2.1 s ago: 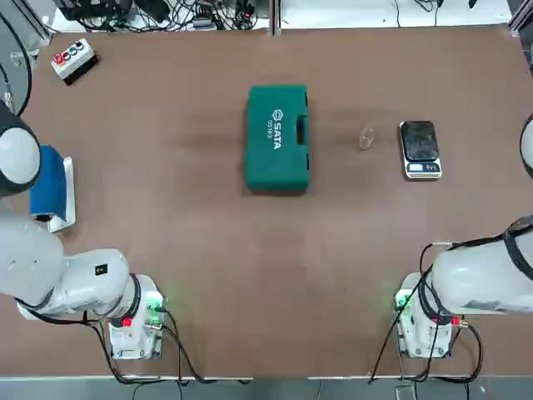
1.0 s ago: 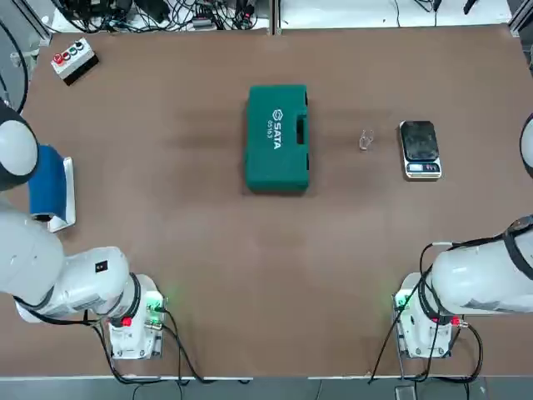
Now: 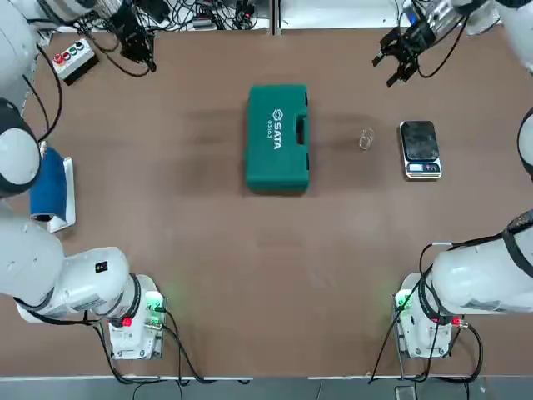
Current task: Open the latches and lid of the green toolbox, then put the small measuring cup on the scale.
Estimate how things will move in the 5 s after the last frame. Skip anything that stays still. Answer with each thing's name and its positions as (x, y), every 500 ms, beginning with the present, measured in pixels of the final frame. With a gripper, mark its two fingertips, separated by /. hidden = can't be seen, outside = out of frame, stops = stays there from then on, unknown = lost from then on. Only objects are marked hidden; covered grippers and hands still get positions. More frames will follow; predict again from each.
green toolbox: (277, 138) (277, 138) (277, 138) (277, 138) (277, 138) (277, 137) (277, 137) (275, 133) (273, 129) (271, 125) (270, 123)
left gripper: (146, 68)/(154, 68) (169, 87)/(174, 89) (183, 95)/(187, 97) (189, 95)/(192, 98) (195, 96)/(198, 98) (195, 96)/(199, 99) (197, 98)/(201, 101) (202, 96)/(206, 98) (207, 94)/(211, 96) (211, 96)/(215, 98) (213, 95)/(217, 97)
right gripper: (374, 65)/(388, 86) (348, 83)/(360, 102) (319, 108)/(329, 124) (312, 113)/(321, 128) (306, 118)/(313, 132) (302, 122)/(306, 133) (301, 124)/(303, 129) (298, 114)/(299, 118) (294, 103)/(296, 108) (287, 94)/(288, 98) (275, 90)/(276, 94)

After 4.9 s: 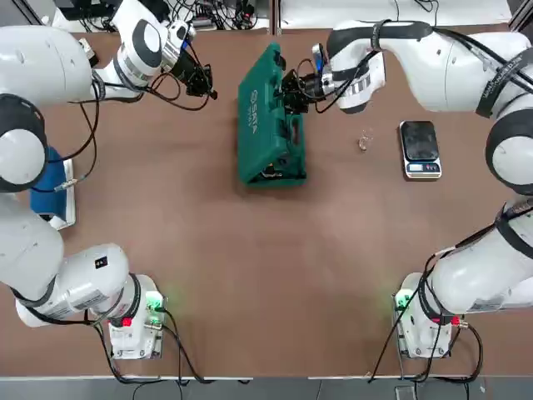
green toolbox: (271, 123) (269, 123) (268, 122) (267, 122) (255, 126) (255, 126) (254, 127) (252, 127) (250, 127) (247, 128) (245, 129)
left gripper: (212, 95)/(217, 97) (216, 96)/(220, 97) (219, 101)/(223, 104) (214, 104)/(218, 106) (210, 99)/(214, 101) (210, 99)/(214, 101) (207, 100)/(212, 102) (203, 103)/(207, 105) (199, 108)/(203, 109) (193, 111)/(198, 113) (189, 113)/(193, 115)
right gripper: (277, 91)/(279, 95) (264, 84)/(266, 88) (252, 78)/(255, 85) (242, 78)/(247, 93) (231, 74)/(237, 96) (236, 57)/(245, 81) (263, 33)/(276, 59) (309, 30)/(323, 46) (352, 29)/(372, 39) (396, 35)/(422, 39) (418, 39)/(448, 38)

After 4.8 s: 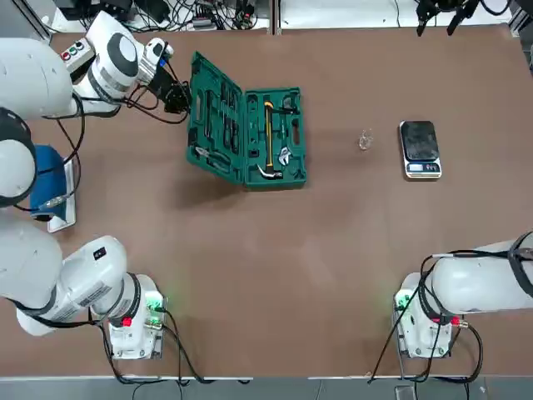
green toolbox: (246, 128) (245, 129) (244, 130) (244, 131) (246, 133) (248, 135) (249, 137) stops
left gripper: (190, 112)/(194, 114) (187, 115)/(192, 117) (185, 118)/(189, 120) (184, 122)/(188, 123) (185, 126)/(189, 128) (185, 130)/(189, 132) (185, 133)/(189, 134) (185, 134)/(189, 136) (174, 126)/(181, 127) (146, 108)/(159, 106) (120, 86)/(138, 83)
right gripper: (419, 36)/(449, 35) (416, 44)/(446, 42) (379, 81)/(406, 78) (363, 109)/(387, 111) (356, 123)/(377, 126) (352, 133)/(371, 137) (355, 135)/(369, 138) (359, 137)/(366, 138) (361, 136)/(366, 138) (361, 134)/(366, 136) (365, 131)/(371, 133)

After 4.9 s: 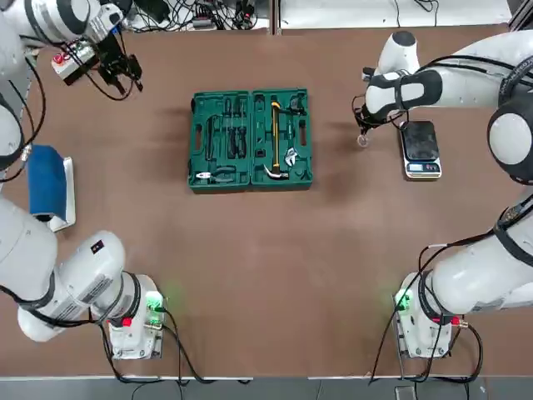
small clear measuring cup: (364, 137) (387, 131) (410, 129) (419, 135) stops
left gripper: (123, 93)/(141, 90) (107, 59)/(127, 55) (90, 28)/(114, 24) (82, 22)/(109, 18) (84, 23)/(110, 20) (88, 26)/(113, 22) (89, 28)/(114, 24) (88, 27)/(113, 23) (84, 23)/(111, 19) stops
right gripper: (361, 132)/(366, 134) (382, 127)/(388, 129) (405, 125)/(411, 126) (415, 131)/(421, 132) (416, 132)/(422, 134) (416, 133)/(422, 135) (414, 133)/(423, 136) (411, 133)/(426, 138) (418, 122)/(434, 121) (420, 77)/(446, 71) (442, 12)/(474, 11)

